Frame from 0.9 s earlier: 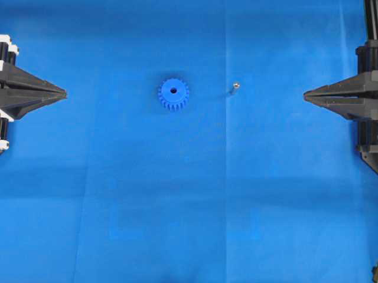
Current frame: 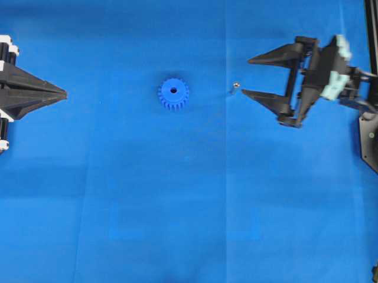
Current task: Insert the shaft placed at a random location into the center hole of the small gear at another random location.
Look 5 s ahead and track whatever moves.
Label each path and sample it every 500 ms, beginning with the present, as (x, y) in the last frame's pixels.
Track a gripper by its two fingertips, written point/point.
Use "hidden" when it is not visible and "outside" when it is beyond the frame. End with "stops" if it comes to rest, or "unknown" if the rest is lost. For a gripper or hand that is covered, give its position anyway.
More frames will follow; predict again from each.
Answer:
small metal shaft: (235, 88) (235, 88) (235, 88) (235, 86) (232, 79) (210, 79) (188, 79) (171, 79) (168, 82) (169, 80) (169, 76)
robot's right gripper: (239, 88)/(247, 59) (227, 89)/(237, 66) (229, 87)/(234, 75) (230, 82)/(231, 79) (232, 75)/(233, 71) (208, 76)/(209, 72) (166, 74)/(167, 70) (164, 78)/(165, 74) (162, 80)/(163, 77) (162, 77)/(163, 74) (161, 72)/(162, 69)

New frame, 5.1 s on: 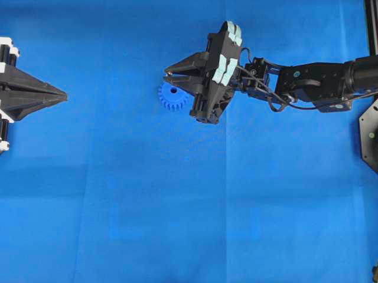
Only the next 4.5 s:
small metal shaft: (169, 75) (170, 83) (173, 87) stops
robot's right gripper: (161, 73)/(162, 69) (161, 81)/(162, 78) (165, 83)/(166, 80) (166, 87)/(168, 84) (165, 91)/(169, 81) (162, 98)/(172, 73) (160, 89)/(170, 62) (160, 88)/(171, 61) (176, 92)/(186, 64) (197, 99)/(206, 70)

